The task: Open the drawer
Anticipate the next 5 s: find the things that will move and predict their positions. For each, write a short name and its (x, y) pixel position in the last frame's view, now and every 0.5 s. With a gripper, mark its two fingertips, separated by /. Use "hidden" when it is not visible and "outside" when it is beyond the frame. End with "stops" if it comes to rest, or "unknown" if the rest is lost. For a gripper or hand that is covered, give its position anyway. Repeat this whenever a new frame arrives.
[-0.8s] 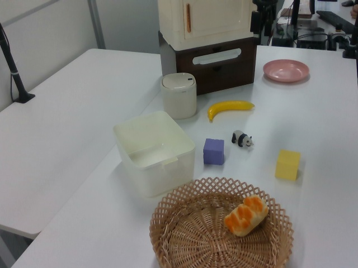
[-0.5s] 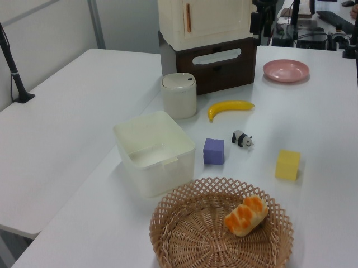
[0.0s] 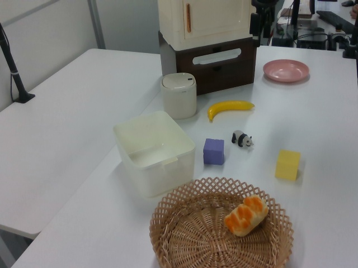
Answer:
brown drawer with white handle: (216, 56) (216, 56) (216, 56) (216, 56) (216, 56) (216, 56) (216, 56) (216, 56) (217, 57) (220, 61) (224, 64)
small cream lidded bin: (179, 96) (179, 96) (179, 96) (179, 96) (179, 96) (179, 96) (179, 96) (179, 96) (179, 96) (179, 100) (179, 106)
gripper: (266, 38)/(256, 46) (266, 38)/(256, 46) (264, 37)/(259, 46) (250, 31)/(255, 43) (227, 41)/(232, 56) (221, 48)/(224, 64) (220, 56)/(223, 66) (220, 59)/(221, 62) (220, 59)/(221, 62) (227, 66)/(228, 68) (230, 70)/(231, 71)

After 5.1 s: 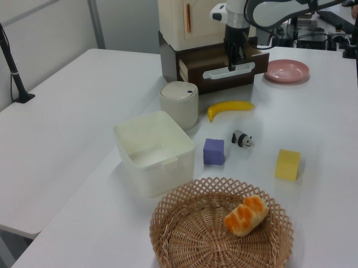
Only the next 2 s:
gripper: (231, 69)/(232, 70) (232, 67)/(235, 71) (237, 65)/(233, 80) (252, 53)/(239, 64) (258, 45)/(247, 55)

